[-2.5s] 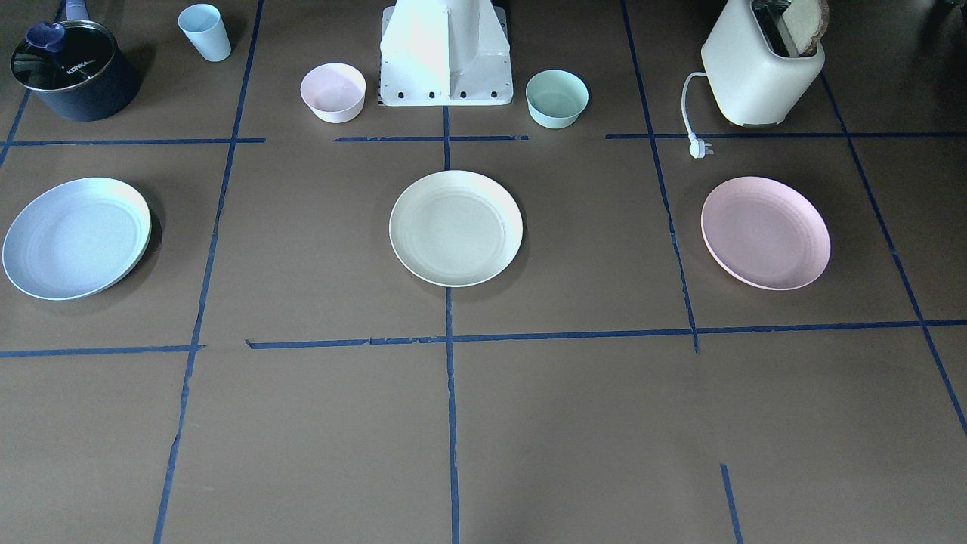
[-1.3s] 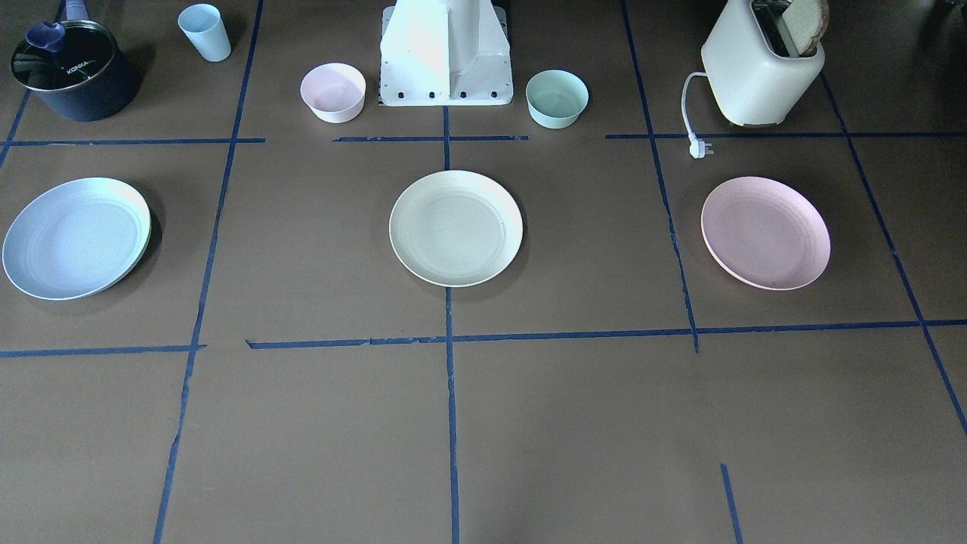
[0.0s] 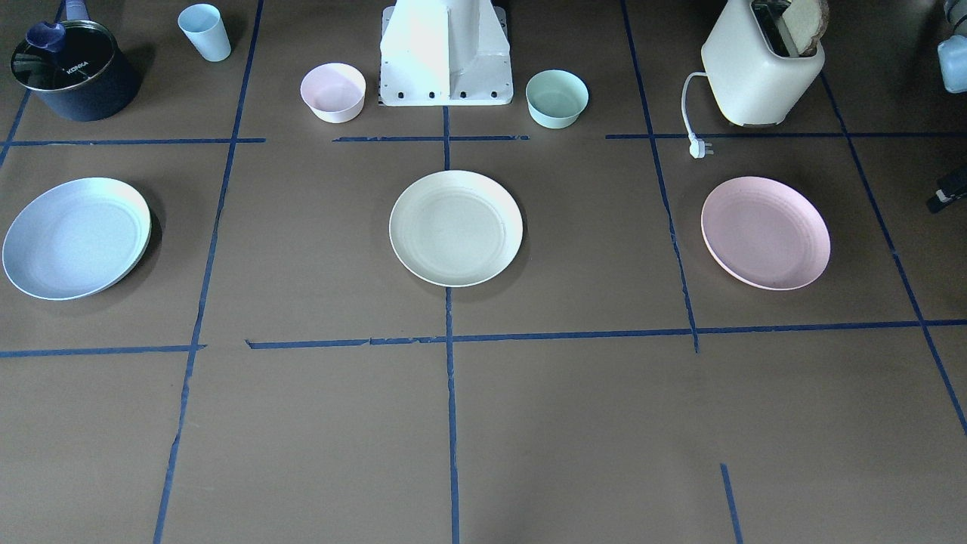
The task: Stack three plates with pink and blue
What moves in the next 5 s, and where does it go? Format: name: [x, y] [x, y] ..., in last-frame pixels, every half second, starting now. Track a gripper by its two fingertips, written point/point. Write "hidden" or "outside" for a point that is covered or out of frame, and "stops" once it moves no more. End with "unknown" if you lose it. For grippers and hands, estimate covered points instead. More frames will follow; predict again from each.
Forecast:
pink plate: [765, 233] [765, 233] [765, 233] [765, 233] [764, 233] [763, 234] [768, 223] [743, 219] [658, 230] [573, 240] [525, 233]
robot's left gripper: [950, 217]/[905, 219] [875, 230]/[835, 234] [847, 229]/[807, 231] [839, 228]/[799, 230] [829, 229]/[799, 230] [812, 229]/[807, 230] [813, 216]/[811, 216] [826, 212]/[824, 212] [763, 232]/[761, 232] [635, 224]/[633, 224] [531, 190]/[528, 190]

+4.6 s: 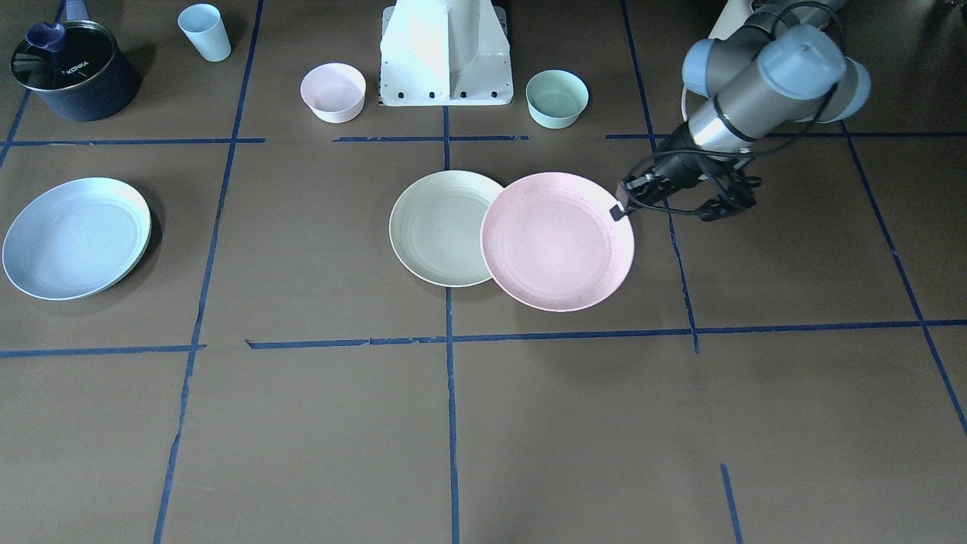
pink plate: [558, 242] [518, 231] [479, 221] [458, 219] [455, 226] stops
light blue plate: [77, 239] [77, 239] [77, 239] [77, 239] [77, 239] [77, 239] [77, 239] [77, 239] [78, 239] [82, 239] [115, 241]
robot's left gripper: [612, 218]/[610, 219] [522, 187]/[520, 187] [513, 185]/[509, 186] [532, 180]/[496, 186] [561, 180]/[520, 190] [585, 161]/[540, 171] [614, 158]/[568, 169] [661, 158]/[615, 166] [703, 159]/[656, 166] [756, 163]/[707, 169] [845, 180]/[789, 185]
robot's right gripper: outside outside outside outside outside outside [27, 243]/outside [38, 244]/outside [44, 244]/[9, 243] [34, 245]/[29, 245] [42, 242]/[38, 242]

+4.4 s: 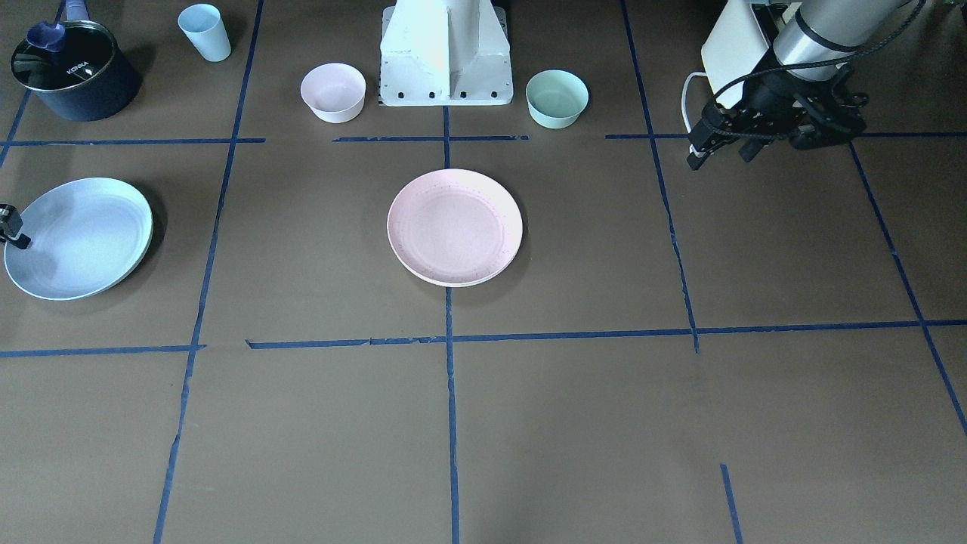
light blue plate: [79, 239] [112, 241] [145, 242] [226, 243] [355, 243] [423, 238] [441, 229] [459, 221] stops
robot's left gripper: [750, 162]/[701, 169] [835, 178]/[780, 183] [926, 202]/[866, 204] outside/[929, 213] outside/[944, 214] outside/[946, 214] outside/[946, 215] outside/[946, 215] outside/[947, 214] outside/[963, 210] outside
robot's right gripper: [34, 245]/[29, 245] [40, 242]/[36, 242] [69, 235]/[67, 235] [137, 244]/[135, 244] [272, 248]/[270, 248] [378, 230]/[375, 230] [396, 216]/[393, 216] [399, 210]/[394, 211] [408, 200]/[372, 207] [340, 210]/[284, 215] [166, 243]/[95, 253]

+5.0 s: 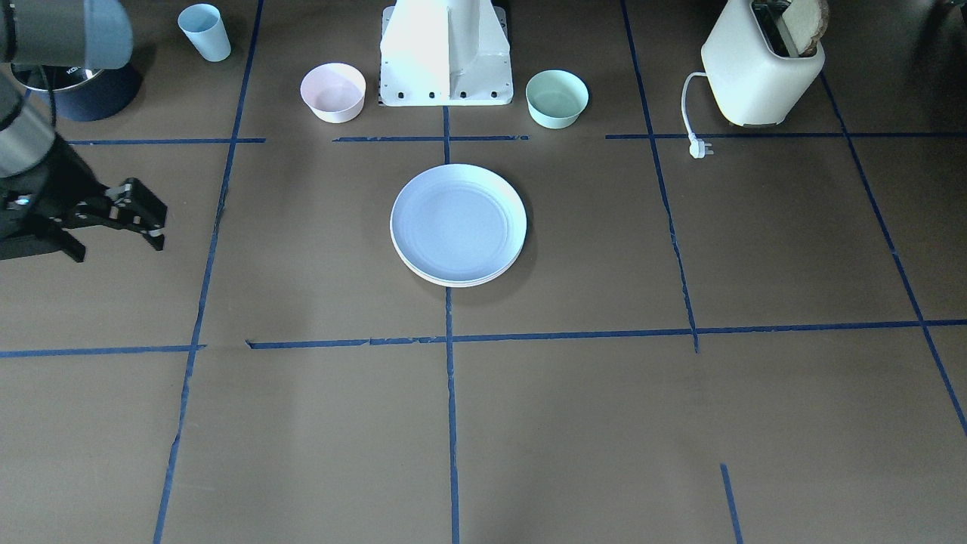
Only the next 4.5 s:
robot's right gripper: [164, 243]/[93, 253] [2, 247]/outside outside outside outside outside outside stops

